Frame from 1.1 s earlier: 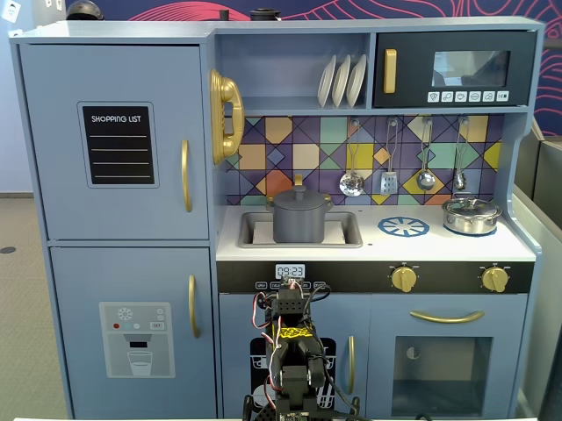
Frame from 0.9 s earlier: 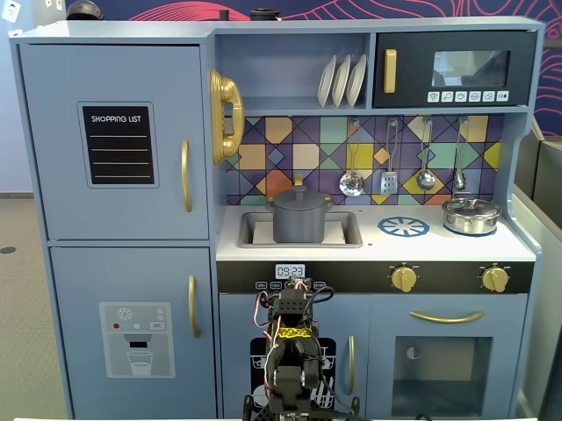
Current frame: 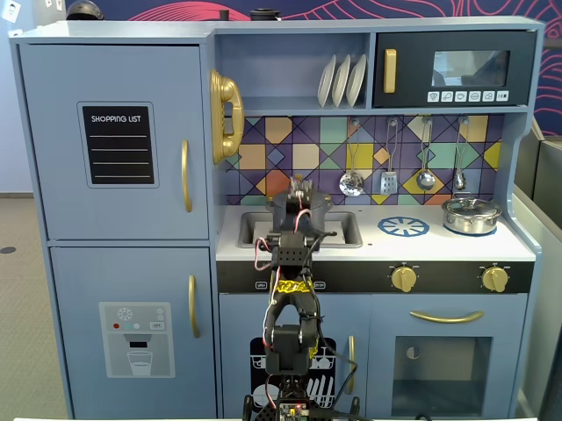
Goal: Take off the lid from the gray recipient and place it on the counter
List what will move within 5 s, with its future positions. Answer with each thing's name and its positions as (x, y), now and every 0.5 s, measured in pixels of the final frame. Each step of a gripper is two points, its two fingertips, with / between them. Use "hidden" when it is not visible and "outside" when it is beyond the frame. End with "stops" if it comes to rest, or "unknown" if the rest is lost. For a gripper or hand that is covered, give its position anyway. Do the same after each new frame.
gray pot lid: (299, 198) (299, 198) (299, 198) (299, 198) (299, 198) (305, 195) (319, 187) (365, 192) (392, 210) (392, 230) (396, 236)
black robot gripper: (292, 216)/(307, 216) (287, 206)/(306, 206) (285, 199)/(305, 199) (289, 194)/(308, 194) (294, 191)/(307, 191) (299, 187)/(310, 188) (313, 180)/(323, 182) (360, 184)/(370, 187) (388, 201)/(398, 204) (388, 221)/(399, 225) (391, 227)/(401, 231)

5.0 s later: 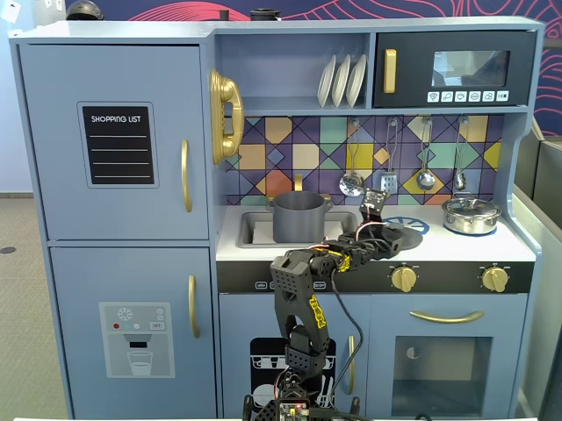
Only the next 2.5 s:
black robot gripper: (391, 227)/(401, 231) (388, 225)/(403, 232) (362, 229)/(378, 233) (316, 261)/(328, 263) (293, 296)/(302, 297) (289, 310)/(297, 310)

